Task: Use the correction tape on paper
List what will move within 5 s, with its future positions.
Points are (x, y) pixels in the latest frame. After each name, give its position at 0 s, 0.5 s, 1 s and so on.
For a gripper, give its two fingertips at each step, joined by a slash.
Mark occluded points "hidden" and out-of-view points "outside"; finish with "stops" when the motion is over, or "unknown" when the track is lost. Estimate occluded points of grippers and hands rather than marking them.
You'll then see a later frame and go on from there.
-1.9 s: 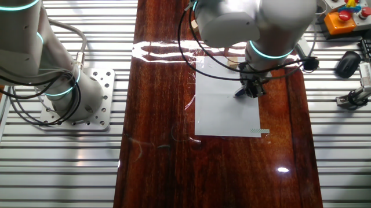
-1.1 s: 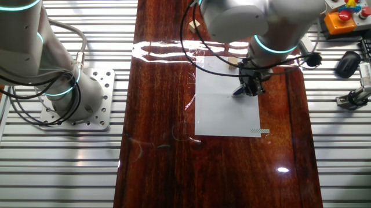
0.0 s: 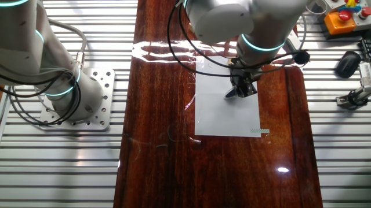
gripper: (236, 91)/(237, 94) (236, 91)/(238, 95) (238, 91)/(240, 94) (243, 90)/(245, 93) (245, 89)/(247, 93) (238, 90)/(240, 93) (234, 90)/(236, 93) (240, 90)/(241, 93) (246, 89)/(248, 93) (244, 90)/(246, 93) (238, 89)/(240, 92)

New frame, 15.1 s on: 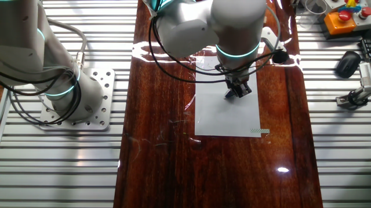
blue correction tape dispenser: (235, 90) (236, 90) (238, 89) (242, 89) (244, 88) (241, 88) (237, 89) (237, 89) (240, 88) (244, 88) (239, 88)
gripper: (235, 90)/(237, 94) (236, 90)/(238, 93) (239, 89)/(241, 92) (243, 88)/(245, 91) (245, 88)/(247, 91) (240, 88)/(242, 92) (236, 90)/(238, 93) (237, 90)/(239, 93) (242, 88)/(244, 91) (244, 88)/(246, 91) (239, 89)/(241, 92)

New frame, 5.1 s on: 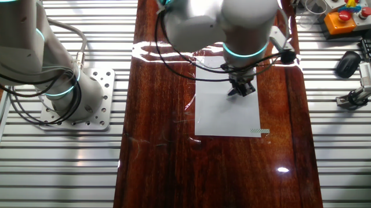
gripper: (237, 89)/(239, 92) (235, 90)/(237, 93) (241, 89)/(243, 92) (245, 87)/(247, 90) (240, 89)/(243, 92) (234, 91)/(236, 94) (233, 91)/(235, 94) (235, 91)/(237, 94) (241, 89)/(243, 92) (246, 87)/(248, 90) (241, 90)/(243, 93)

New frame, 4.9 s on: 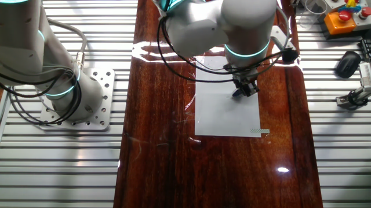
blue correction tape dispenser: (242, 88) (234, 89) (237, 90) (242, 89) (244, 88) (243, 89) (241, 90) (238, 90) (233, 90) stops
gripper: (242, 89)/(244, 92) (234, 90)/(236, 93) (236, 91)/(238, 94) (243, 89)/(245, 92) (244, 89)/(246, 92) (241, 89)/(244, 93) (241, 89)/(243, 92) (239, 89)/(241, 92) (233, 89)/(235, 92) stops

